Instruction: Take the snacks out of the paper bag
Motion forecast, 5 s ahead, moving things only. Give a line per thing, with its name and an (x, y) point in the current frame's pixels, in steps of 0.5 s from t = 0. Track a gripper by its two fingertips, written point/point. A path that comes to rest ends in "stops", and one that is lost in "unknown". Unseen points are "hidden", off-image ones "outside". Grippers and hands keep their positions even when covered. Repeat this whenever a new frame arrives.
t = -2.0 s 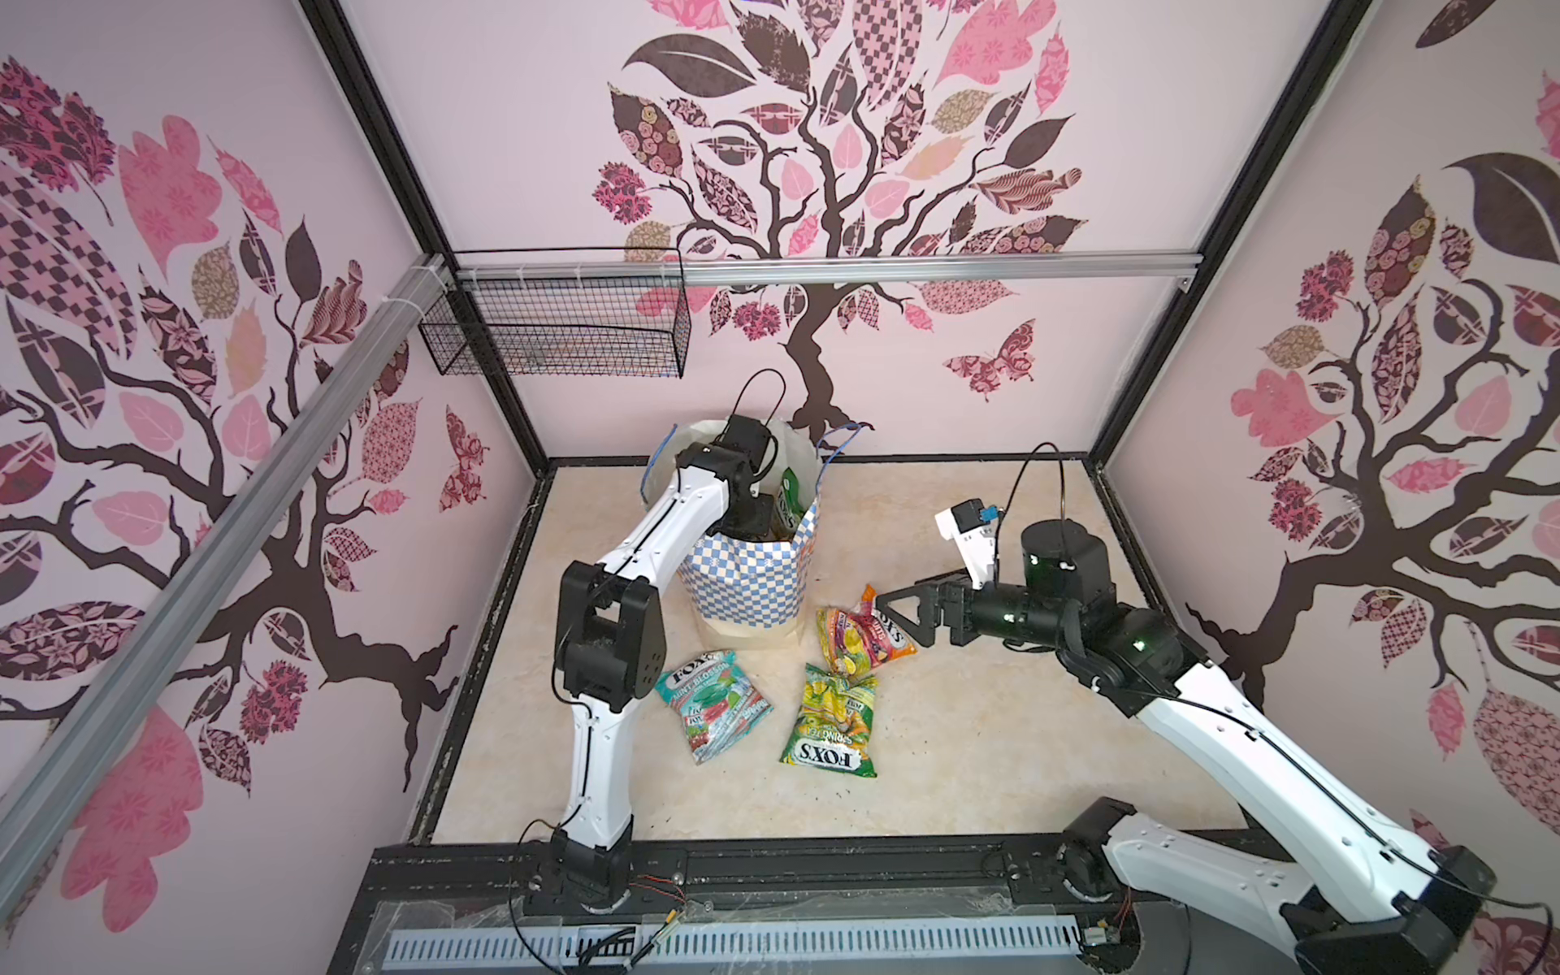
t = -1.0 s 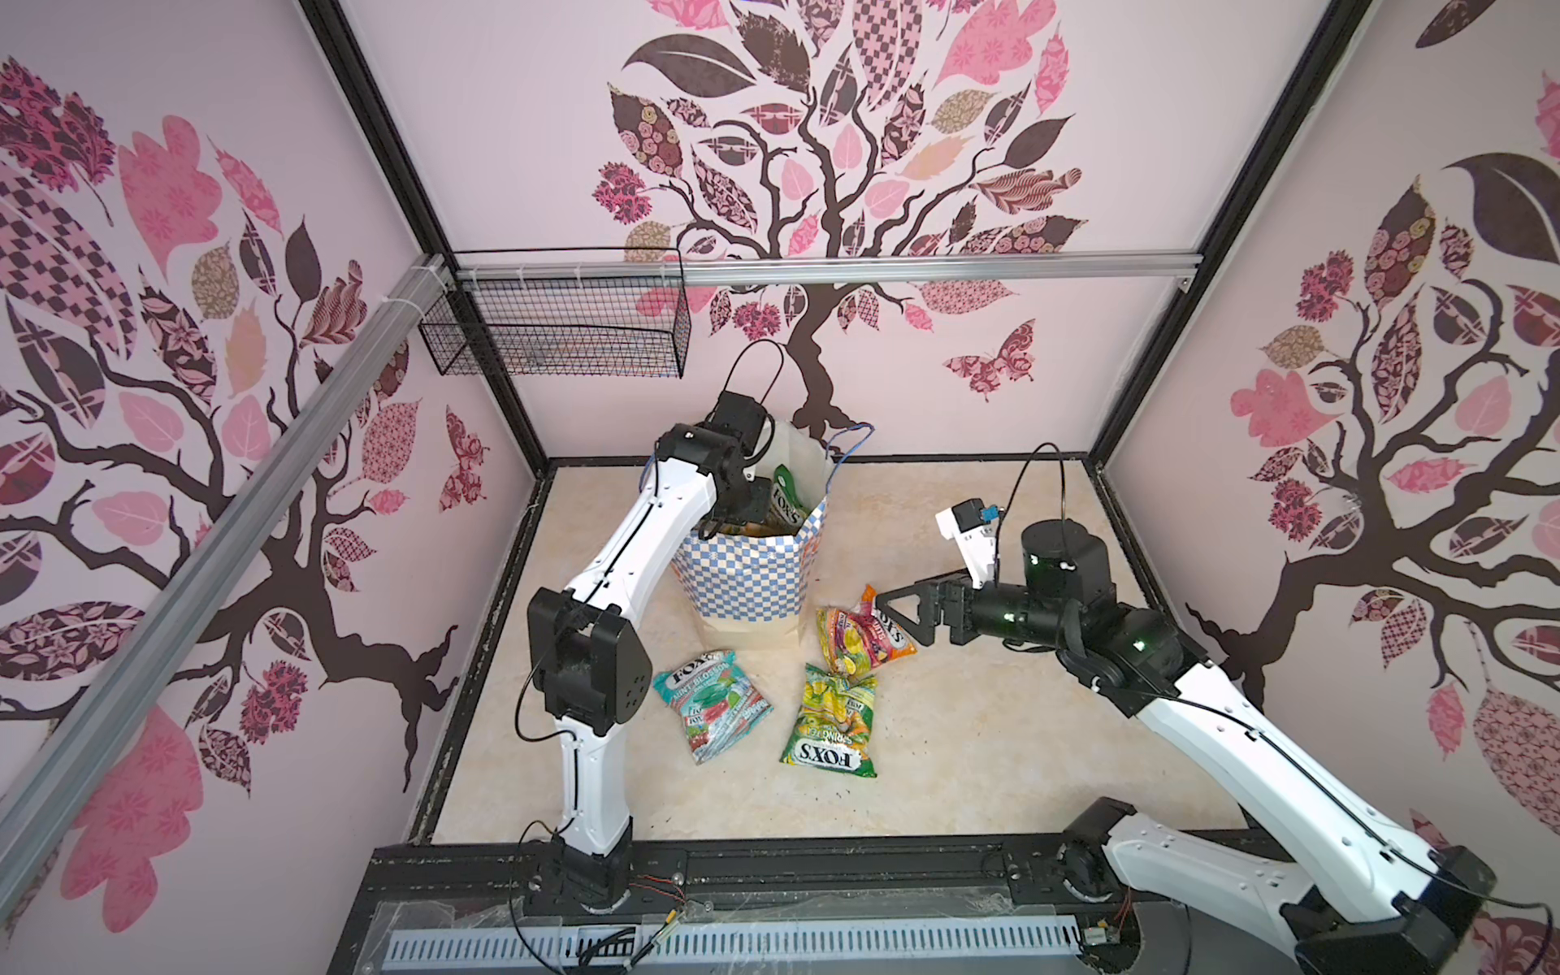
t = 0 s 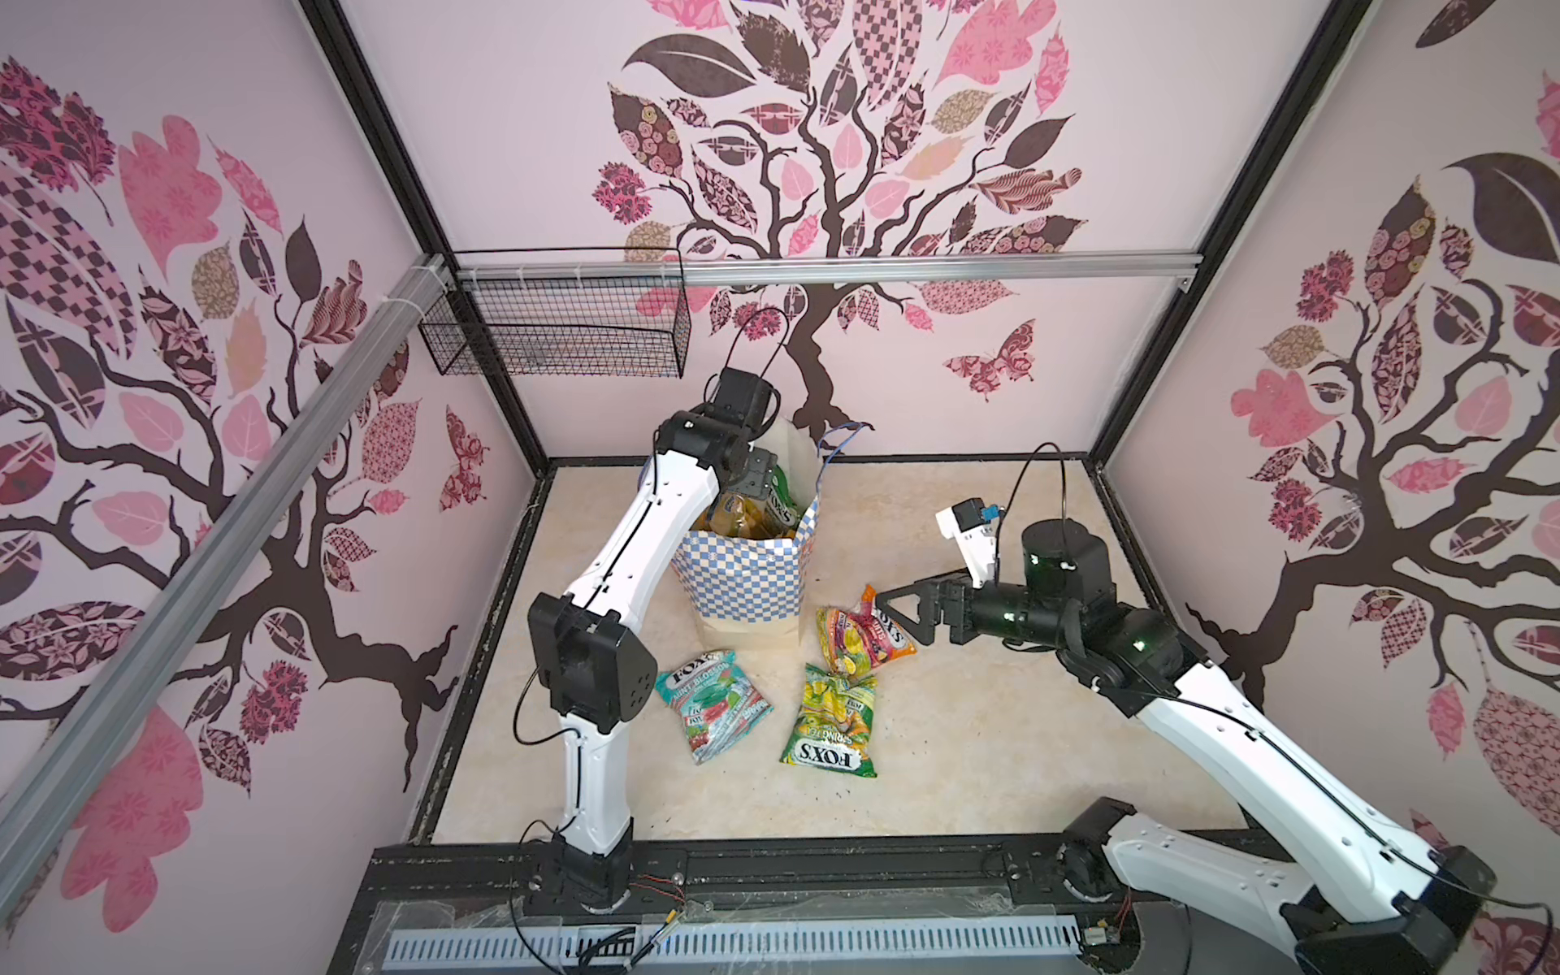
gold snack pouch: (743, 526) (743, 528) (741, 523) (741, 509) (746, 492) (751, 475) (817, 471) (899, 481) (949, 544) (967, 606) (937, 594)
robot's left gripper: (704, 464)/(754, 478) (710, 483)/(725, 488) (722, 479)/(724, 480) (721, 450)/(723, 451) (721, 413)/(723, 413) (740, 376)/(742, 377) (732, 339)/(735, 339) (883, 386)/(886, 387) (970, 473)/(972, 475) (971, 526)/(973, 527) (908, 503)/(920, 506)
robot's right gripper: (876, 601)/(913, 589) (875, 603)/(912, 589) (874, 603)/(911, 589) (874, 602)/(912, 590) (874, 601)/(911, 589) (873, 599)/(911, 588) (879, 587)/(919, 577) (957, 574)/(1007, 569) (1079, 622)/(1127, 634) (1073, 638)/(1124, 654) (1007, 642)/(1059, 656)

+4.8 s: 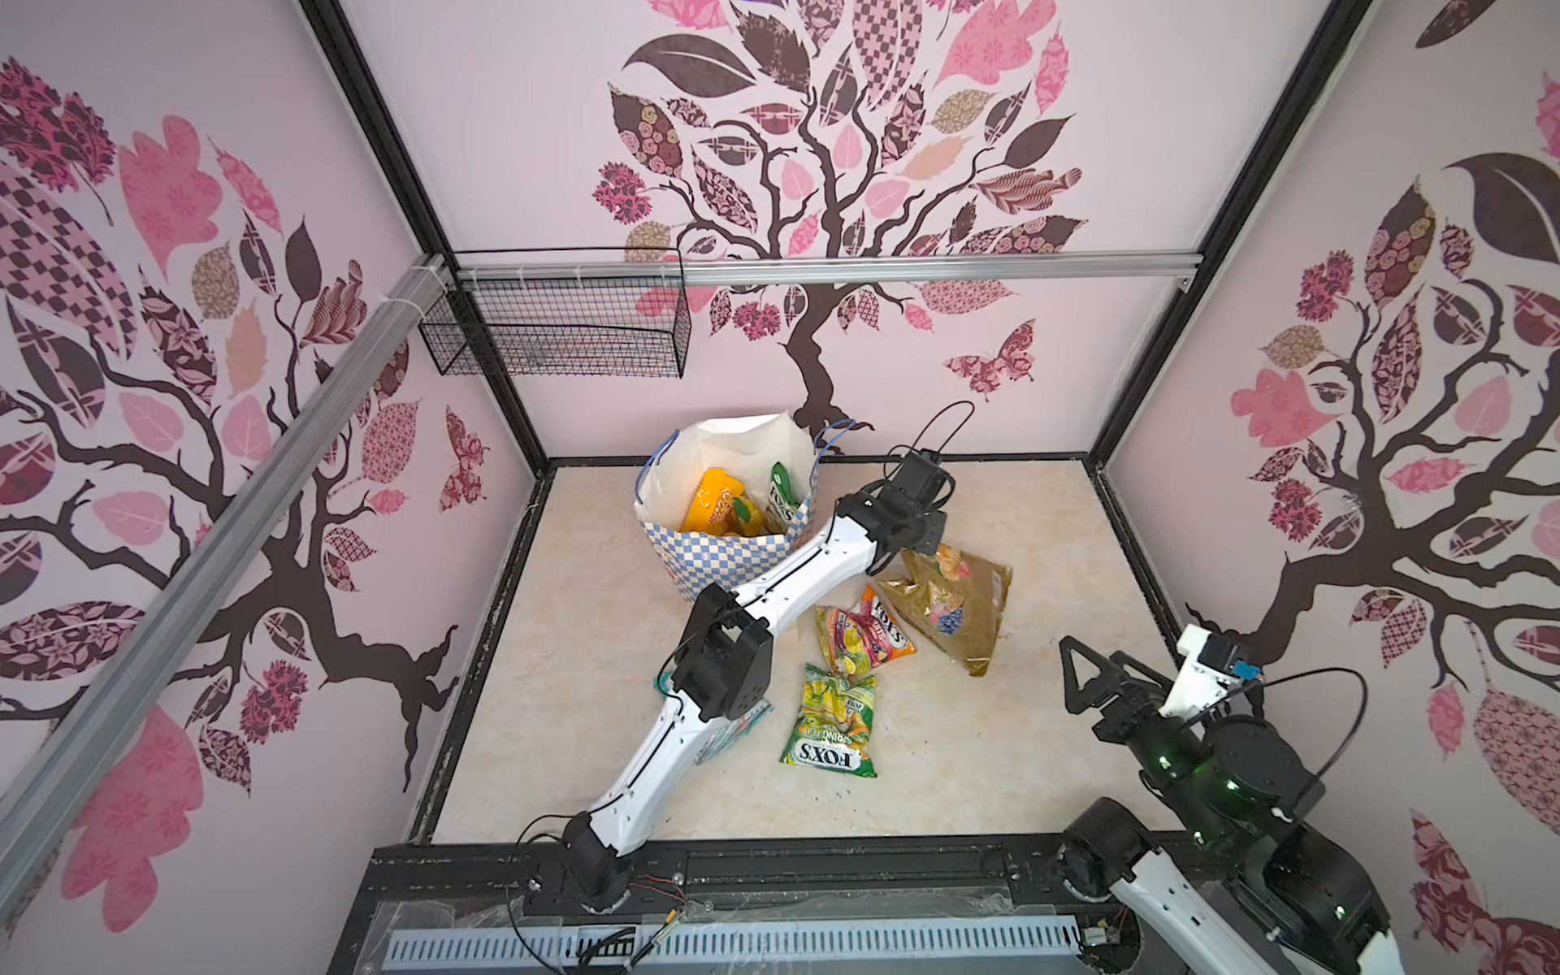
robot's left gripper: (920, 521)/(922, 522) (919, 461)/(948, 468) (863, 415)/(915, 430) (685, 508)/(753, 513) (609, 544)/(676, 534) (617, 549)/(683, 542) stops
robot's right gripper: (1060, 639)/(1109, 653) (961, 656)/(1013, 667) (926, 625)/(976, 633) (854, 527)/(899, 521) (757, 489)/(804, 464) (695, 477)/(741, 452) (688, 519)/(732, 494) (709, 566)/(752, 541) (715, 594)/(756, 565) (721, 588)/(742, 574) (730, 580)/(731, 579)

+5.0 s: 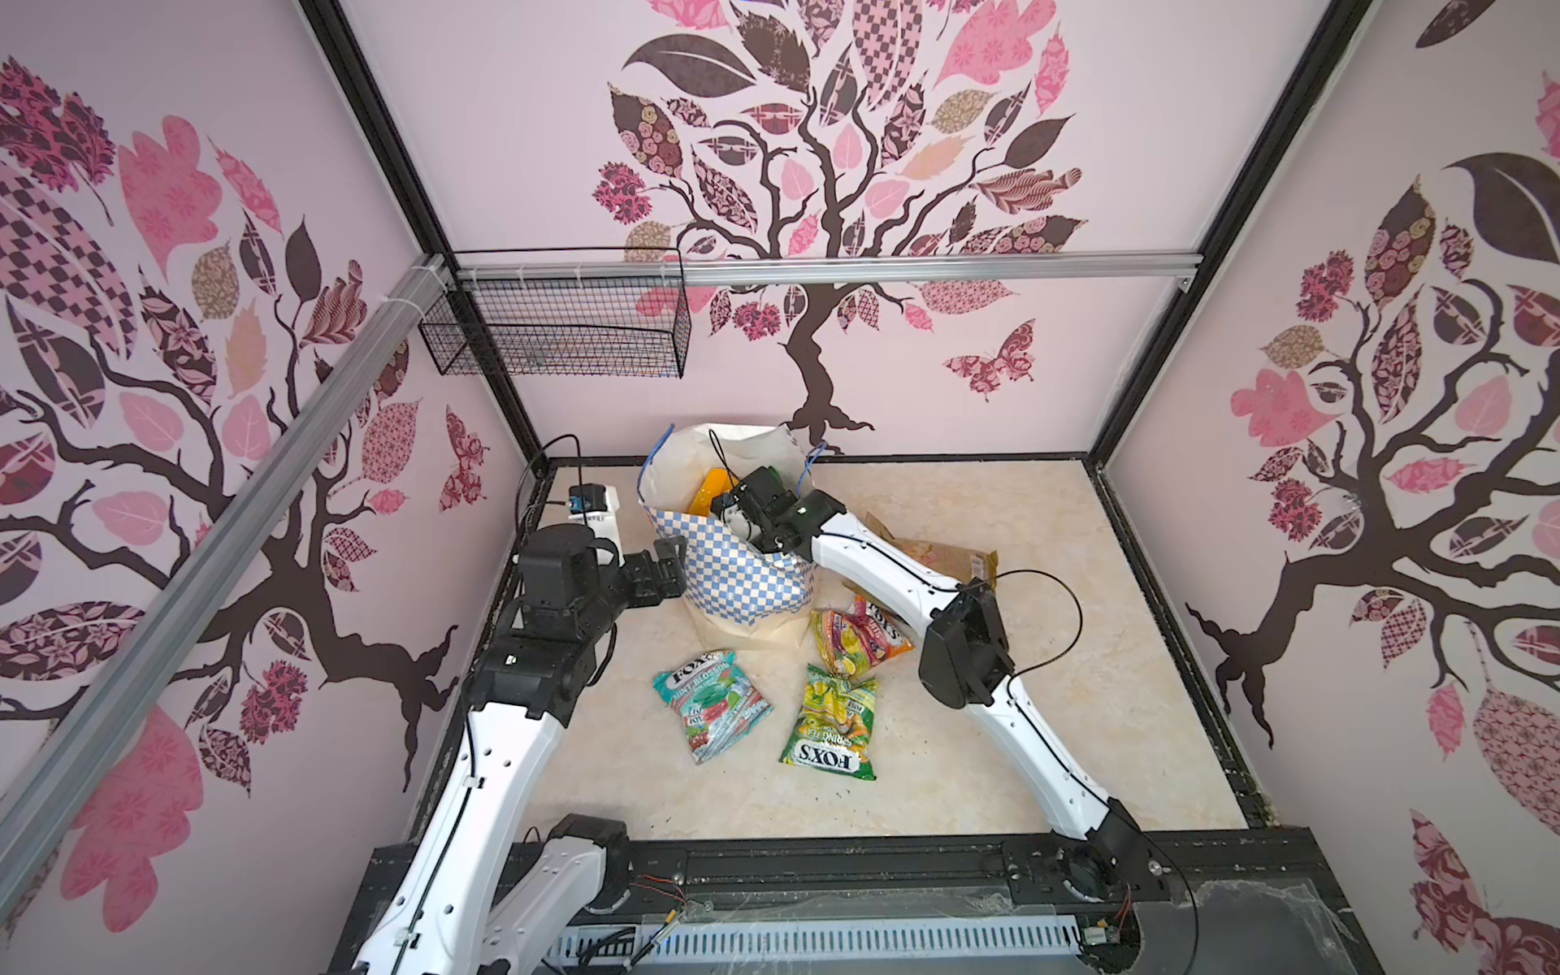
yellow snack packet: hidden (726, 539) (726, 531) (722, 518) (723, 502) (731, 474) (772, 465) (864, 523) (912, 626) (938, 682) (938, 681)
robot's left gripper: (621, 549)/(686, 542) (621, 549)/(685, 542) (621, 549)/(685, 542) (633, 548)/(696, 545) (633, 548)/(696, 545) (647, 541)/(708, 545) (702, 543)/(750, 572) (725, 550)/(769, 585) (729, 563)/(775, 597) (724, 561)/(772, 593) (717, 560)/(767, 590)
robot's right gripper: (730, 580)/(732, 579) (729, 571)/(731, 570) (728, 547)/(730, 547) (728, 511)/(730, 511) (730, 502)/(732, 501) (739, 448)/(741, 447) (774, 425)/(777, 424) (886, 507)/(888, 506) (944, 625)/(947, 625) (931, 661)/(940, 660) (904, 633)/(950, 629)

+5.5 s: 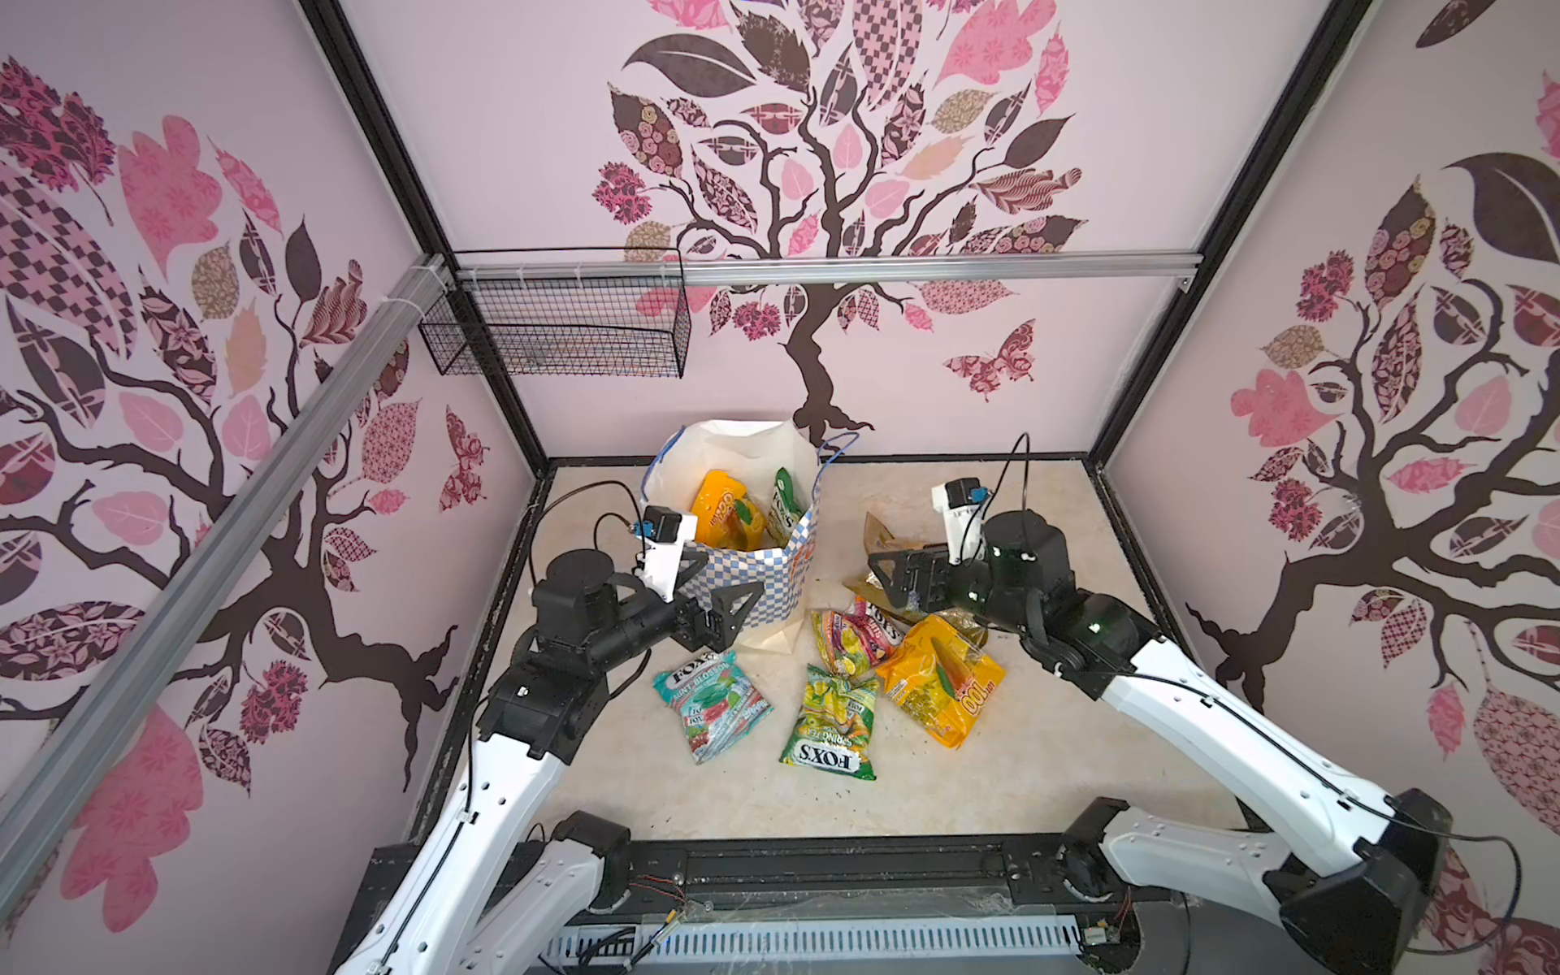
robot's left gripper: (713, 558)/(764, 589) (677, 561)/(738, 578) (656, 561)/(721, 570) (645, 560)/(712, 566) stops
robot's right gripper: (869, 559)/(923, 551) (815, 467)/(864, 454) (712, 432)/(766, 416) (693, 491)/(744, 476) (696, 538)/(744, 525) (710, 581)/(757, 562) (722, 604)/(768, 583) (727, 603)/(744, 596) (732, 593)/(734, 592) (718, 540)/(720, 539) (721, 518)/(723, 517)

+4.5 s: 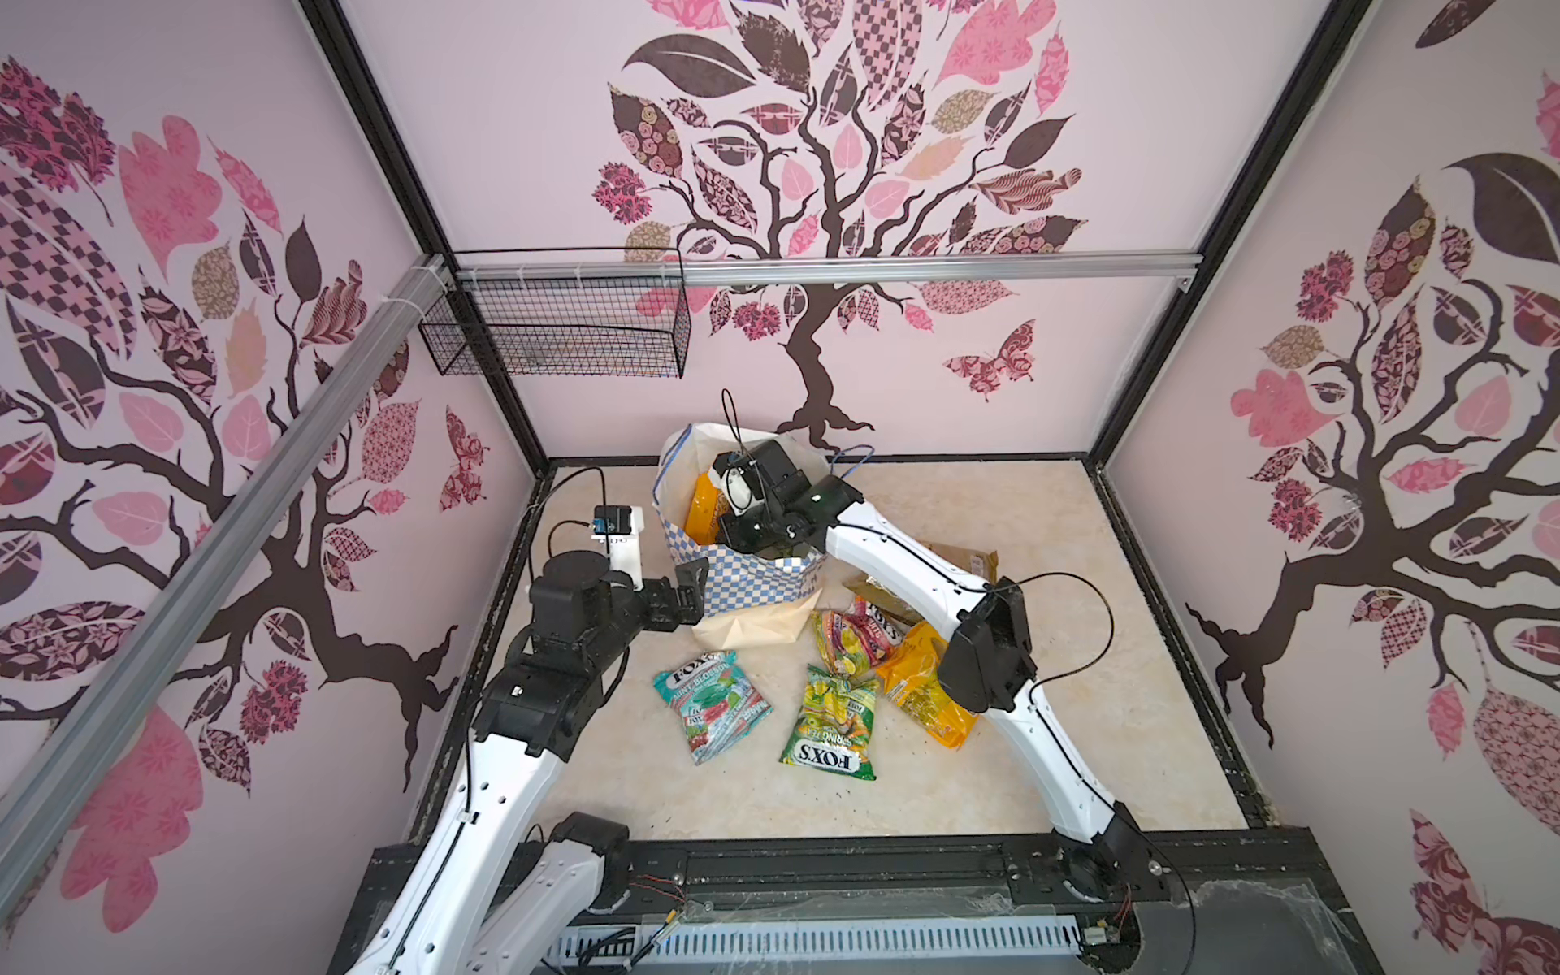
robot's left gripper: (644, 560)/(709, 564) (643, 560)/(708, 564) (641, 560)/(706, 563) (657, 485)/(716, 481) (727, 440)/(780, 439) (718, 494)/(769, 500) (718, 517)/(768, 520) (729, 525)/(766, 526) (751, 529)/(752, 529) (747, 507)/(749, 507) (747, 480)/(749, 479)
robot's right gripper: (718, 540)/(720, 539) (721, 518)/(723, 517) (731, 469)/(733, 468) (782, 526)/(835, 499) (867, 576)/(917, 549) (860, 600)/(903, 573) stops

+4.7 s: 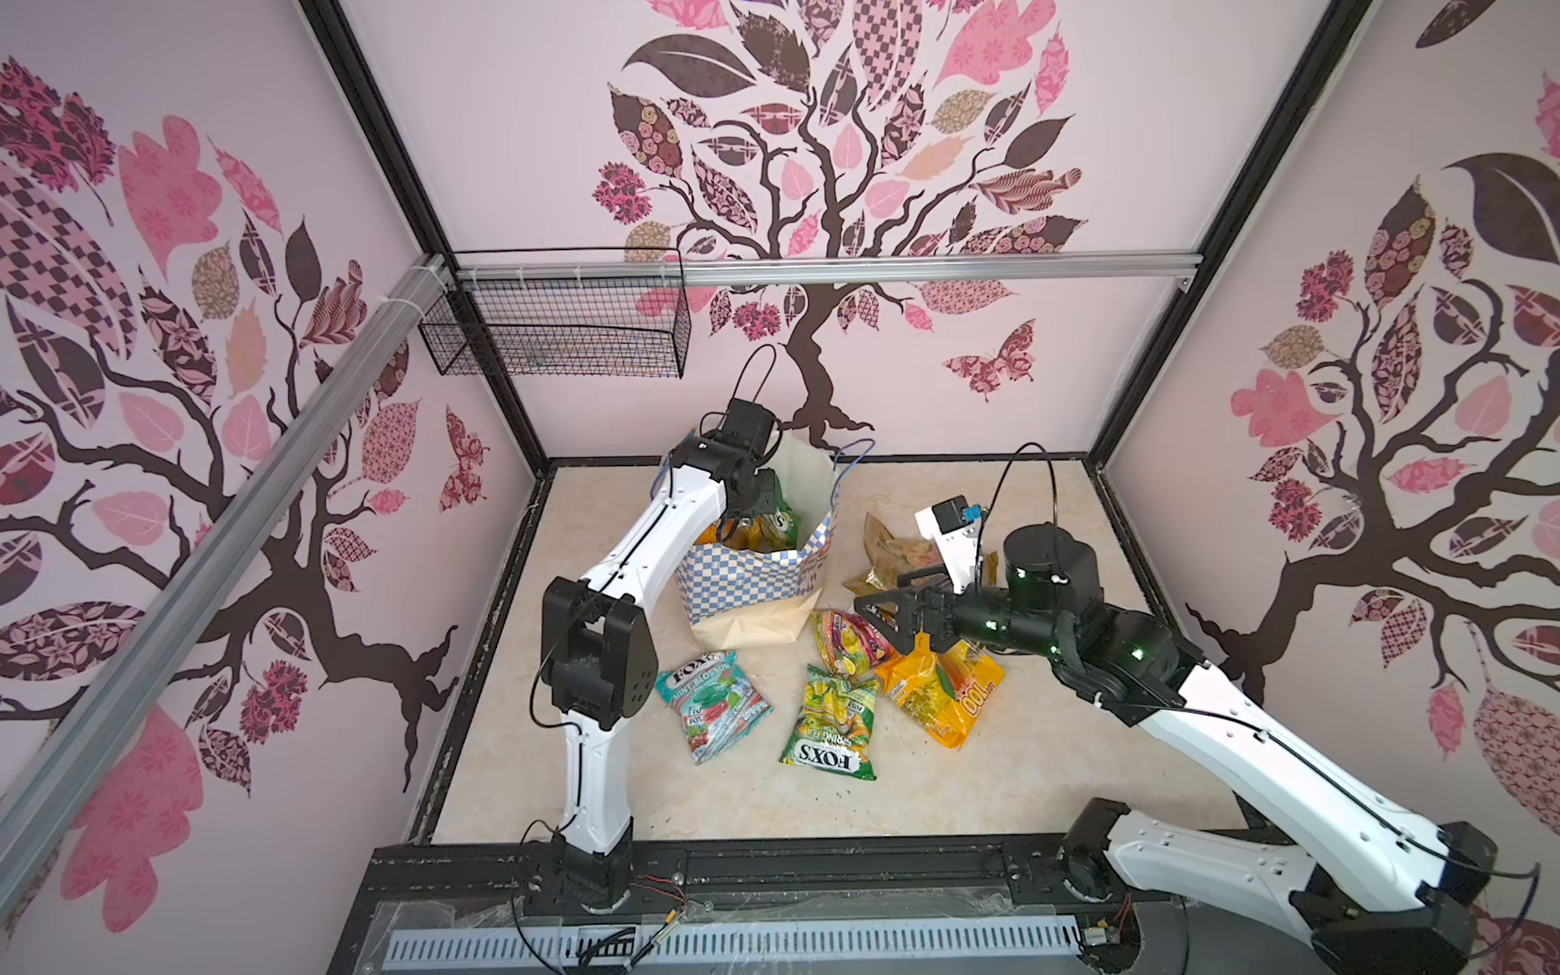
robot's left gripper: (747, 502)/(749, 502) (745, 468)/(747, 468) (738, 520)/(769, 523) (720, 527)/(767, 533) (729, 543)/(778, 549) (743, 562)/(758, 563) (744, 562)/(745, 562) (739, 507)/(741, 507) (720, 498)/(776, 499) (714, 547)/(766, 553) (719, 554)/(769, 558)

